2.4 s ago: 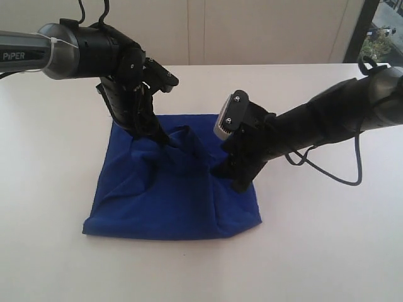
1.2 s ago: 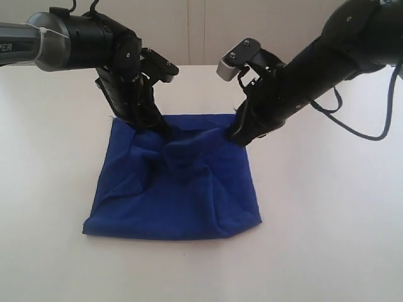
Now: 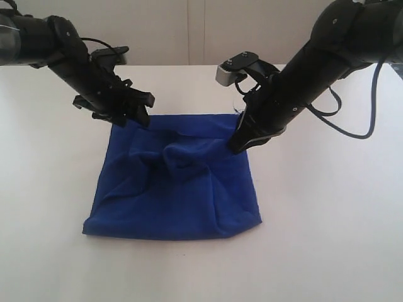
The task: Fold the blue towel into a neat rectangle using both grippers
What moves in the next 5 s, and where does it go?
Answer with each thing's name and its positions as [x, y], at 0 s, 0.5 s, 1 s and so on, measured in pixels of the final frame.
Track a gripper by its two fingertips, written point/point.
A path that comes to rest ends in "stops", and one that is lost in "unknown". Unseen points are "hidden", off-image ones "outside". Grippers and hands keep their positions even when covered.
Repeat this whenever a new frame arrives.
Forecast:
blue towel: [173, 181] [173, 181] [173, 180] [173, 178] [173, 174] [173, 163] [172, 162] [171, 164] [164, 186] [168, 191] [171, 197]
robot's left gripper: [127, 124]/[153, 122] [132, 124]/[157, 121] [136, 130]/[157, 127] [145, 129]/[147, 128] [136, 86]/[138, 86] [114, 57]/[116, 57] [87, 76]/[90, 76] [57, 102]/[60, 102] [17, 147]/[19, 147] [43, 155]/[46, 155] [61, 129]/[63, 129]
robot's right gripper: [231, 150]/[232, 149] [231, 150]/[232, 150] [231, 150]/[232, 150] [232, 150]/[232, 150] [245, 123]/[245, 123] [256, 96]/[257, 96] [287, 95]/[288, 94] [303, 80]/[304, 79] [329, 113]/[329, 113] [316, 159]/[317, 159] [304, 142]/[304, 142]

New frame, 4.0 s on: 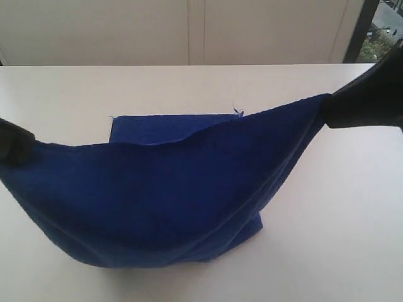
blue towel: [164, 186] [168, 191] [171, 197] [174, 201] [175, 204] [177, 207] [177, 202] [175, 191] [174, 181] [174, 168] [174, 168]
robot's left gripper: [17, 147]/[19, 147] [43, 155]/[46, 155] [61, 129]/[63, 129] [64, 157]/[66, 157] [58, 195]/[60, 195] [69, 142]/[72, 141] [86, 124]/[89, 123] [97, 89]/[100, 88] [106, 84]/[109, 83] [117, 79]/[120, 79] [120, 85]/[122, 85]
robot's right gripper: [329, 113]/[329, 113] [316, 159]/[317, 159] [304, 142]/[304, 142] [328, 119]/[329, 119] [339, 220]/[339, 220] [298, 150]/[299, 150] [266, 105]/[266, 104] [250, 84]/[251, 84] [240, 79]/[240, 78] [232, 84]/[232, 83] [234, 86]/[234, 86]

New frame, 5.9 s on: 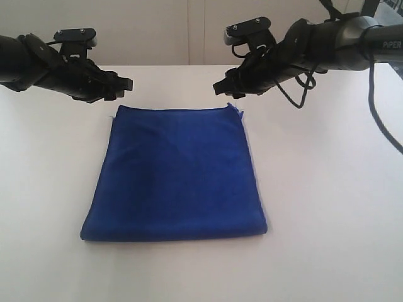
robot's left gripper: [104, 92]/[128, 90] [115, 94]/[125, 93] [122, 119]/[123, 119] [106, 148]/[108, 148] [104, 200]/[106, 201] [96, 219]/[99, 219] [95, 224]/[97, 224] [94, 227]/[96, 227] [94, 227]/[96, 227] [94, 224]/[97, 224] [94, 221]/[96, 221]
robot's right gripper: [224, 92]/[245, 85] [232, 87]/[236, 86] [235, 108]/[235, 107] [252, 143]/[253, 143] [245, 194]/[245, 194] [252, 212]/[252, 212] [248, 204]/[248, 204] [251, 215]/[251, 215] [251, 220]/[252, 220] [252, 223]/[252, 223] [251, 206]/[251, 206]

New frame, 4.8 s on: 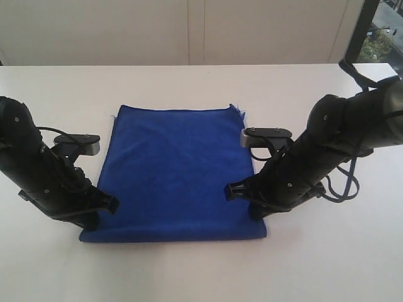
robot's left gripper: [94, 224]/[96, 224] [97, 206]/[99, 206] [89, 213]/[89, 215] [89, 207]/[89, 223] [86, 210]/[85, 238] [90, 208]/[88, 237] [94, 219]/[93, 247] [95, 222]/[93, 250] [95, 223]/[93, 249] [94, 234]/[94, 238] [82, 215]/[83, 219]
robot's right gripper: [251, 215]/[252, 215] [251, 182]/[251, 182] [257, 202]/[257, 202] [263, 240]/[262, 218] [259, 246]/[257, 224] [255, 247]/[254, 226] [253, 246]/[253, 225] [253, 244]/[253, 223] [257, 251]/[257, 232] [256, 231]/[256, 229] [261, 198]/[261, 197]

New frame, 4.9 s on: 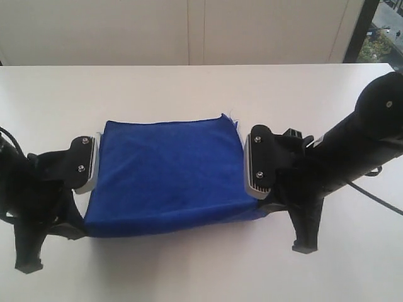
blue towel: [171, 176] [172, 165] [173, 156] [170, 148] [166, 141] [164, 138] [161, 138] stops
robot's left gripper: [80, 229]/[80, 234] [96, 158]/[98, 162] [102, 136]/[104, 139] [99, 115]/[101, 118] [99, 113]/[101, 115] [99, 112]/[102, 114] [98, 109]/[102, 112] [92, 104]/[107, 116] [99, 116]/[104, 119] [94, 119]/[96, 119] [88, 117]/[90, 117]
robot's right gripper: [261, 208]/[261, 207] [261, 150]/[261, 149] [245, 123]/[245, 122] [232, 109]/[232, 108] [238, 103]/[238, 102] [236, 109]/[236, 108] [234, 107]/[236, 105] [231, 111]/[239, 100] [230, 89]/[235, 86] [220, 98]/[220, 98] [217, 109]/[217, 109]

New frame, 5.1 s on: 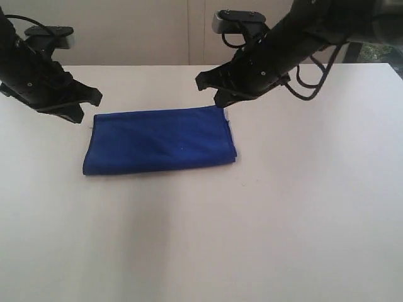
blue towel: [160, 140] [160, 140] [160, 140] [160, 140] [160, 141] [160, 141] [164, 145] [172, 151] [174, 155] stops
robot's left gripper: [77, 118]/[79, 118] [87, 139]/[89, 139] [102, 148]/[104, 148] [103, 155]/[105, 155] [103, 155]/[105, 155] [103, 155]/[105, 155] [103, 161]/[105, 160] [110, 167]/[112, 166] [111, 170]/[113, 170] stops
robot's right gripper: [217, 103]/[217, 103] [219, 140]/[219, 140] [218, 145]/[218, 145] [204, 145]/[204, 145] [216, 152]/[216, 152] [221, 151]/[221, 151] [229, 157]/[229, 157] [240, 171]/[240, 171] [243, 175]/[243, 175] [244, 164]/[244, 164] [241, 144]/[242, 144]

